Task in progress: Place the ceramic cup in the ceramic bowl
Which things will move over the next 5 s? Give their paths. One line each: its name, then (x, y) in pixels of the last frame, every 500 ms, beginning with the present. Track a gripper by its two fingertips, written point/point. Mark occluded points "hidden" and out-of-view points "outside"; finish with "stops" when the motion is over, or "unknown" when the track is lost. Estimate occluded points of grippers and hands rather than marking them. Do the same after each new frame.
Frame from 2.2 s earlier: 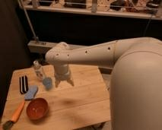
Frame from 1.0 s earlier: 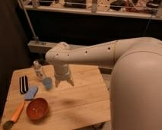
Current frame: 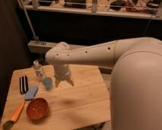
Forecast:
robot's right gripper: (57, 86)/(72, 84) (57, 86)/(72, 84) (57, 86)/(72, 84) (57, 86)/(72, 84) (57, 86)/(72, 84) (57, 85)/(72, 84) (55, 80)/(70, 78) (50, 78)/(64, 75) (47, 79)/(60, 76) (46, 82)/(59, 78) (46, 86)/(57, 81)

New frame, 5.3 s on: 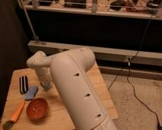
small blue ceramic cup: (46, 85) (42, 86) (43, 85) (40, 89) (39, 94) (37, 97) (35, 103) (35, 103) (37, 103) (38, 104) (37, 107)
robot's right gripper: (45, 86)/(51, 84) (45, 85)/(46, 84) (47, 83)/(48, 83) (45, 87)/(46, 87) (42, 92)/(43, 91) (40, 95)/(41, 94) (37, 99)/(38, 98) (37, 100)/(39, 98) (36, 104)/(44, 94) (36, 104)/(48, 91) (37, 102)/(50, 90)

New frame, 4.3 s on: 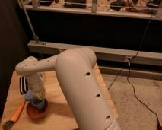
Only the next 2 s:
small blue ceramic cup: (38, 103) (37, 106) (36, 108) stops
robot's right gripper: (35, 105)/(47, 91) (37, 103)/(49, 90) (38, 100)/(51, 88) (43, 92)/(57, 82) (47, 87)/(62, 79)

